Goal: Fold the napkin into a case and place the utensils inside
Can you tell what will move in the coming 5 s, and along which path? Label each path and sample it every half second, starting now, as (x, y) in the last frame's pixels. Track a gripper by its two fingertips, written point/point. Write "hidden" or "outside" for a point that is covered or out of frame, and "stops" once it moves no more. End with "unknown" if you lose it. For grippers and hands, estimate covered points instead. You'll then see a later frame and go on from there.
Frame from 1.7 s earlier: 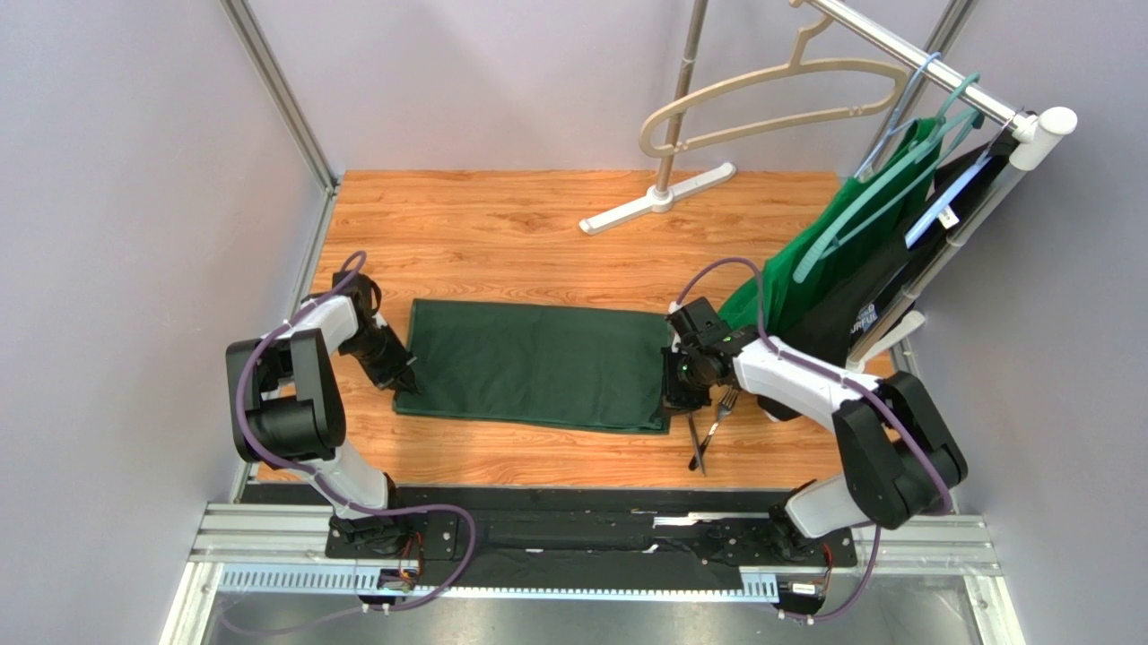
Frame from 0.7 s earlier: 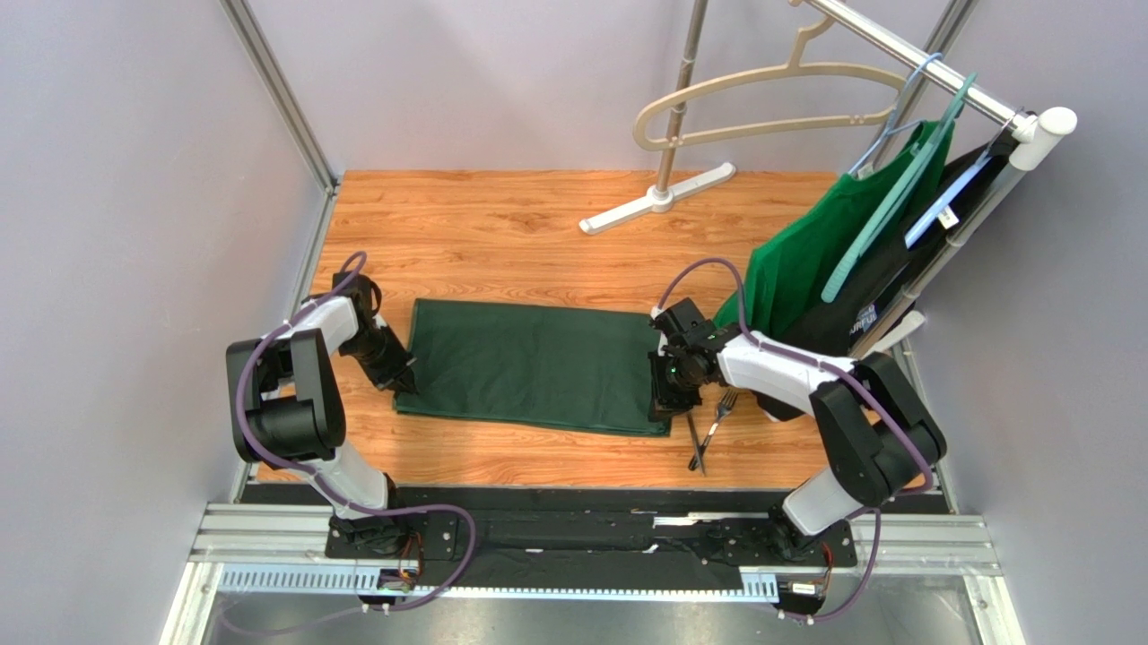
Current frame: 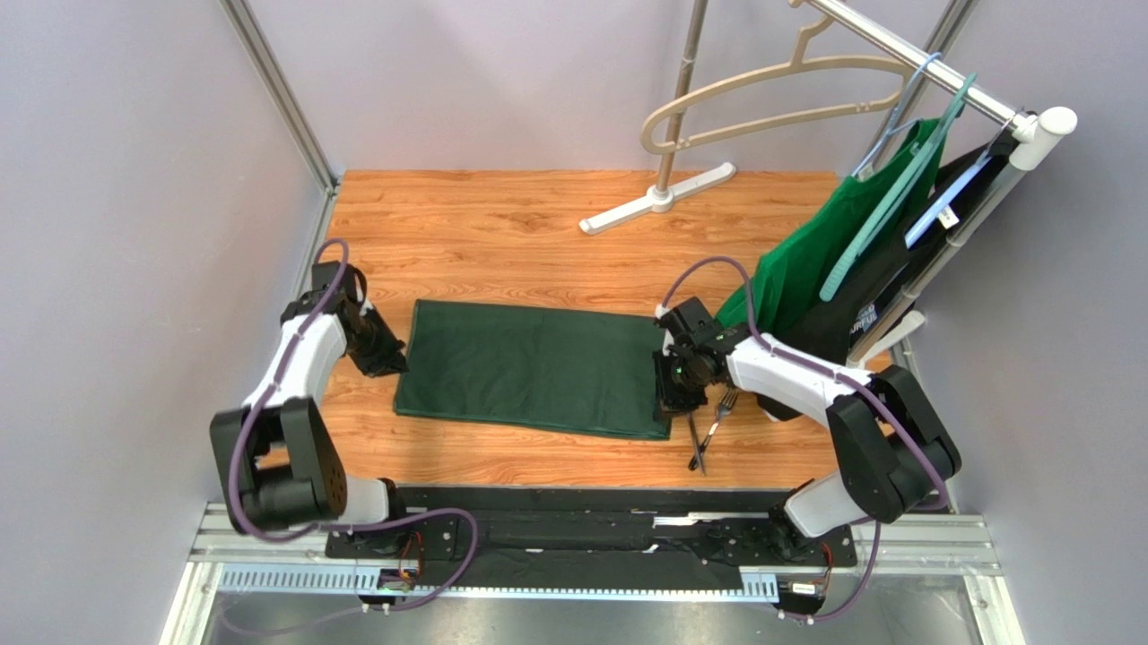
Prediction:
dark green napkin: (535, 369) (535, 369) (526, 373) (526, 373) (521, 367) (520, 366) (526, 363) (545, 359) (579, 353) (565, 356) (552, 358)
robot's left gripper: (407, 368)/(407, 368) (430, 368)/(430, 368) (393, 376)/(393, 376) (439, 325)/(439, 325) (415, 330)/(415, 330) (399, 326)/(399, 326) (423, 338)/(423, 338) (527, 365)/(527, 365) (587, 353)/(587, 353) (516, 347)/(516, 347) (513, 374)/(513, 374)
robot's right gripper: (655, 418)/(655, 418) (634, 363)/(664, 359) (639, 367)/(666, 364) (637, 323)/(637, 323) (636, 316)/(649, 314) (640, 360)/(661, 358) (634, 364)/(642, 364) (658, 337)/(658, 337) (654, 317)/(654, 317) (631, 303)/(631, 303) (554, 323)/(554, 323)

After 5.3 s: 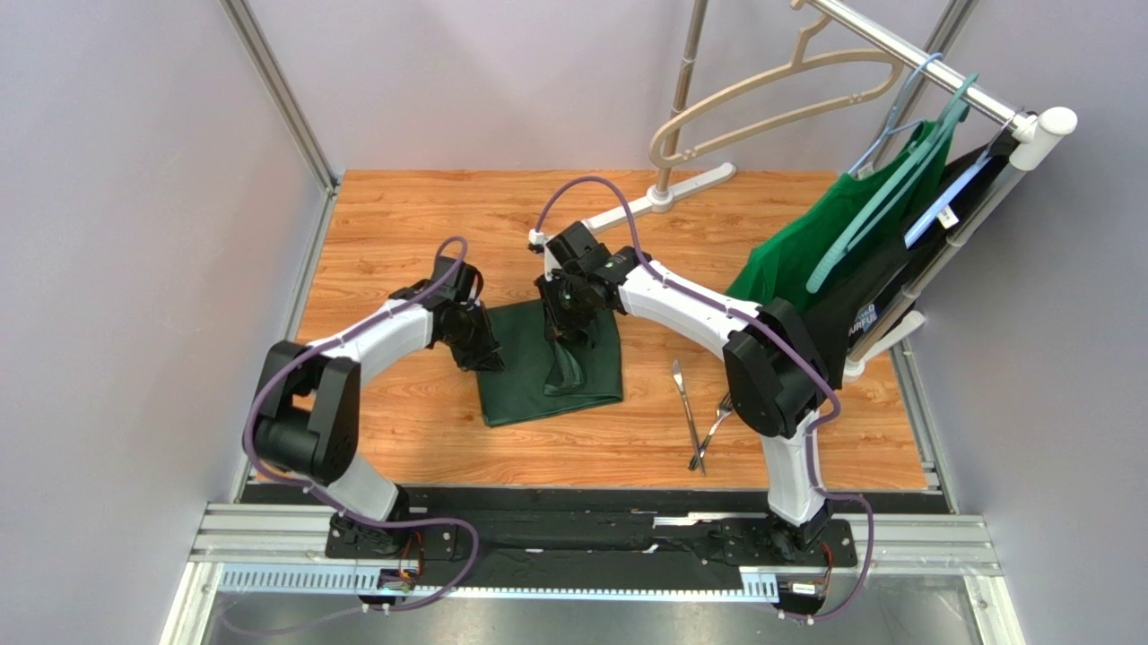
robot's left gripper: (503, 367)/(503, 367) (492, 375)/(492, 375) (494, 378)/(494, 378) (491, 373)/(491, 373) (480, 365)/(480, 365) (465, 353)/(465, 353) (522, 339)/(528, 339) (532, 348)/(547, 351) (543, 354)/(543, 354) (460, 314)/(484, 315) (473, 286)/(488, 285)
robot's right gripper: (550, 335)/(550, 335) (544, 329)/(544, 329) (520, 344)/(520, 344) (511, 343)/(511, 343) (504, 347)/(504, 347) (492, 356)/(513, 354) (566, 341)/(581, 341) (579, 367)/(589, 368) (574, 364)/(584, 364) (570, 369)/(579, 369) (565, 391)/(569, 391)

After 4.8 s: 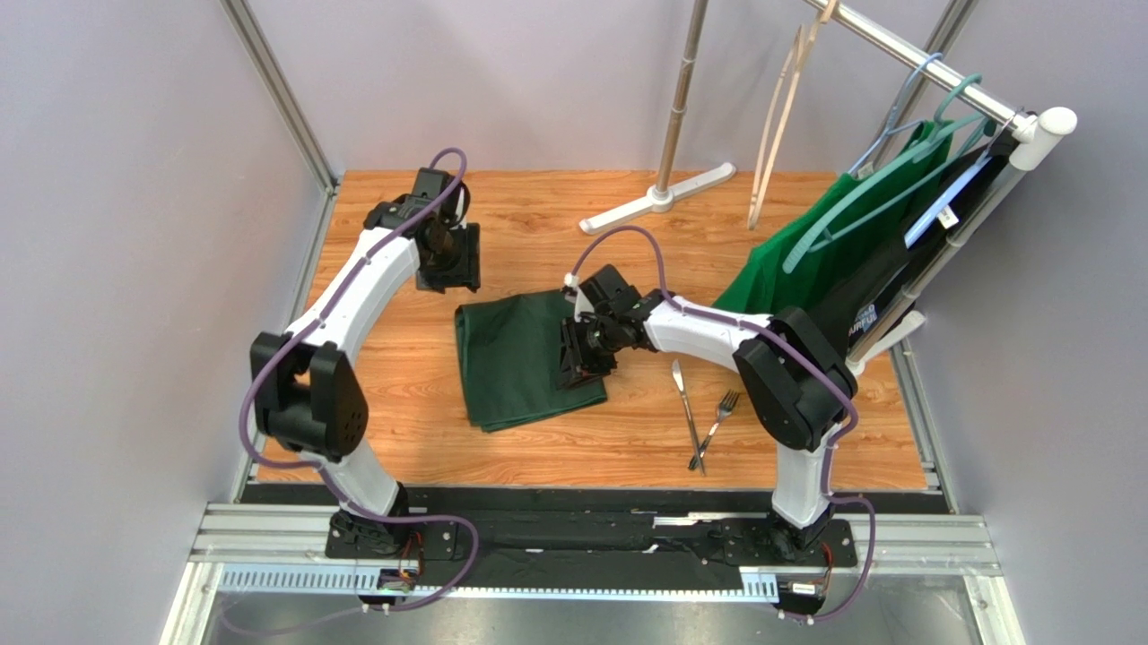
dark green napkin: (529, 360) (545, 344) (570, 328) (570, 319) (573, 315) (574, 314) (574, 315) (574, 317) (574, 317) (576, 318) (583, 320)
robot's left gripper: (446, 290)/(474, 289) (496, 318)/(508, 316) (517, 315)/(517, 315) (487, 361)/(487, 361) (490, 295)/(527, 288) (497, 331)/(515, 327) (501, 345)/(510, 343) (500, 344)/(508, 342) (498, 348)/(509, 345) (503, 347)/(508, 346) (513, 340)/(513, 340)
robot's right gripper: (559, 385)/(568, 384) (604, 361)/(606, 361) (584, 336)/(591, 334) (595, 365)/(602, 365) (601, 338)/(611, 337) (613, 373)/(636, 375) (613, 379)/(628, 387) (614, 372)/(625, 381) (617, 372)/(619, 374) (620, 373)/(621, 373) (631, 370)/(631, 371)

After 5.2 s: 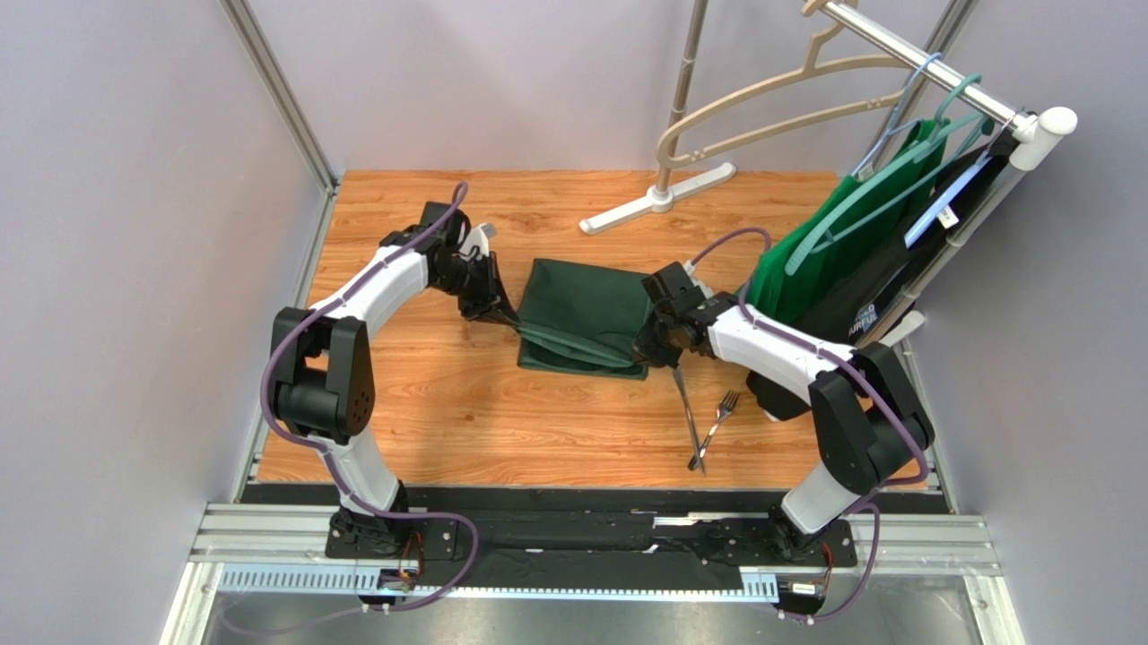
robot's left gripper: (518, 322)/(518, 322) (524, 343)/(524, 343) (522, 356)/(522, 356) (506, 364)/(515, 361) (535, 344)/(535, 344) (526, 368)/(526, 368) (526, 368)/(526, 368) (526, 368)/(526, 368) (526, 368)/(526, 368) (539, 299)/(539, 299) (525, 312)/(525, 312)
robot's right gripper: (637, 357)/(637, 358) (642, 336)/(643, 336) (640, 348)/(641, 348) (640, 359)/(640, 359) (641, 361)/(641, 361) (610, 334)/(628, 333) (622, 335)/(630, 334) (633, 291)/(638, 290) (634, 266)/(640, 265) (633, 290)/(652, 287) (634, 351)/(646, 350)

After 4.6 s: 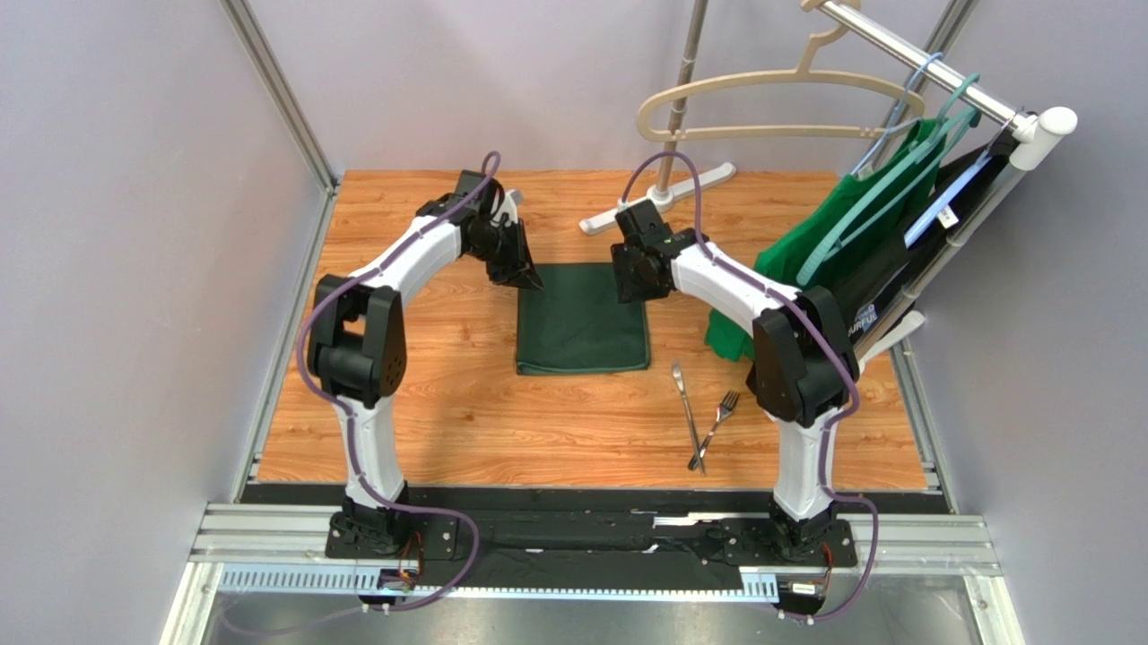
dark green napkin: (581, 319) (571, 322) (571, 335) stops
robot's left gripper: (541, 287)/(541, 287) (517, 318)/(518, 318) (532, 337)/(532, 337) (517, 380)/(517, 380) (521, 377)/(522, 377) (530, 388)/(530, 388) (515, 367)/(520, 365) (503, 375)/(508, 373) (492, 370)/(496, 368) (492, 373)/(496, 371) (500, 359)/(503, 358)
robot's right gripper: (626, 300)/(643, 298) (634, 354)/(646, 353) (633, 367)/(655, 369) (638, 379)/(650, 382) (643, 377)/(643, 377) (631, 357)/(631, 357) (557, 311)/(557, 311) (534, 307)/(534, 307) (526, 303)/(526, 303) (519, 297)/(519, 297) (515, 301)/(518, 301)

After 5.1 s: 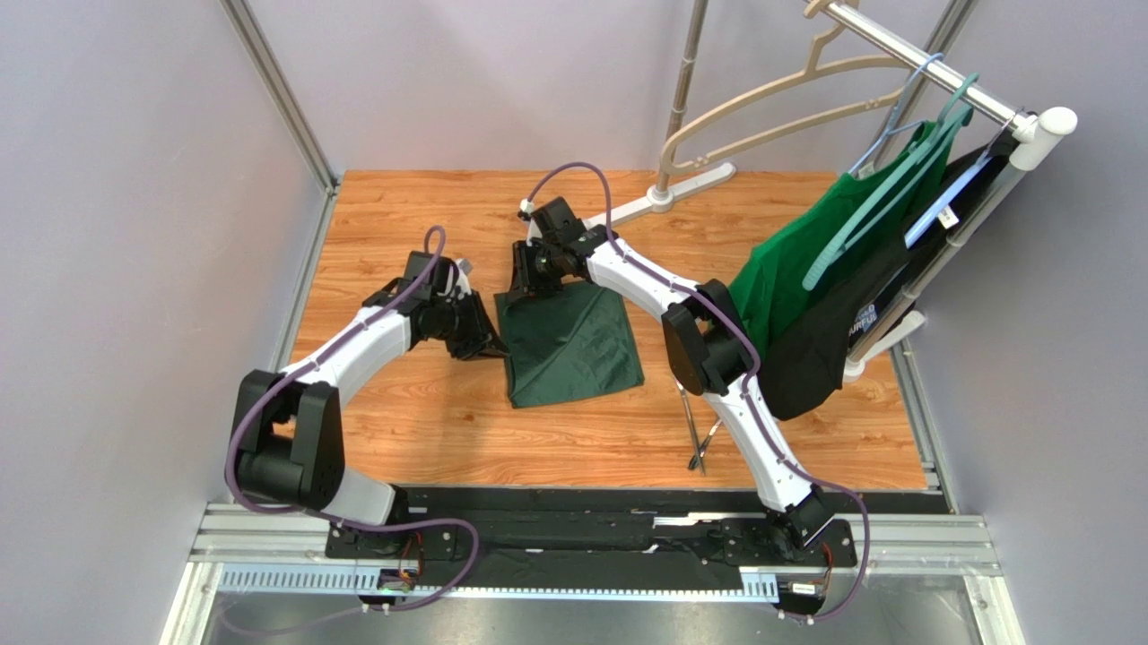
robot's left gripper: (505, 353)/(507, 352) (535, 344)/(536, 344) (527, 368)/(527, 368) (519, 364)/(523, 363) (522, 402)/(522, 402) (512, 400)/(527, 394) (489, 293)/(519, 283) (494, 304)/(523, 296) (514, 309)/(515, 309) (512, 334)/(512, 334) (512, 333)/(512, 333)
robot's right gripper: (512, 301)/(521, 301) (560, 297)/(581, 298) (584, 298)/(592, 299) (588, 290)/(595, 292) (591, 280)/(597, 282) (590, 266)/(598, 268) (579, 285)/(611, 282) (552, 342)/(584, 331) (515, 374)/(546, 359) (510, 412)/(531, 395) (538, 422)/(551, 410)

